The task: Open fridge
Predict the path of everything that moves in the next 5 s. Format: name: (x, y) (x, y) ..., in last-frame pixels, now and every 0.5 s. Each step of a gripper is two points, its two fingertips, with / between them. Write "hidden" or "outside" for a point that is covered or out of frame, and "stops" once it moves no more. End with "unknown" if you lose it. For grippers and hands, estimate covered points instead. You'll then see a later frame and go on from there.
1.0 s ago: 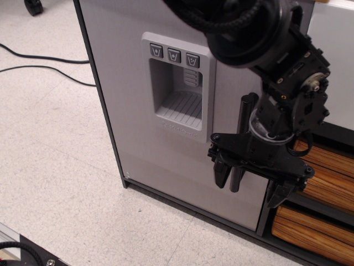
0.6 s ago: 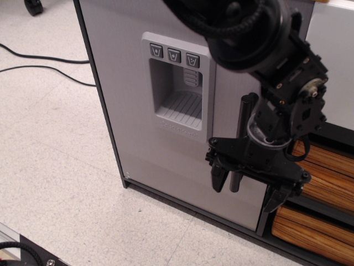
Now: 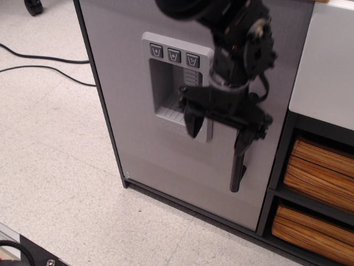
gray toy fridge door: (192, 101) (192, 101) (192, 101) (191, 102) (185, 109) (179, 113) (173, 118) stops
black robot gripper: (194, 137)/(238, 156) (209, 116)/(252, 131) (223, 106)/(264, 121) (232, 110)/(254, 118) (216, 129)/(235, 135) (192, 157)/(220, 177) (168, 186)/(206, 218) (210, 213)/(251, 246) (257, 209)/(299, 238) (265, 195)/(309, 223) (252, 177)/(299, 201)

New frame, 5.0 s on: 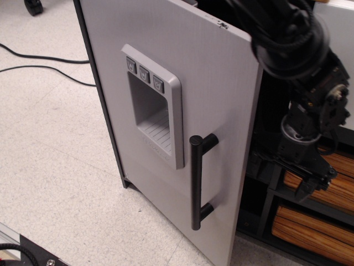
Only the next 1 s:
gray toy fridge door: (173, 118) (157, 124) (134, 135)
black robot gripper: (252, 177)/(299, 201) (229, 169)/(277, 194) (166, 157)/(213, 180)

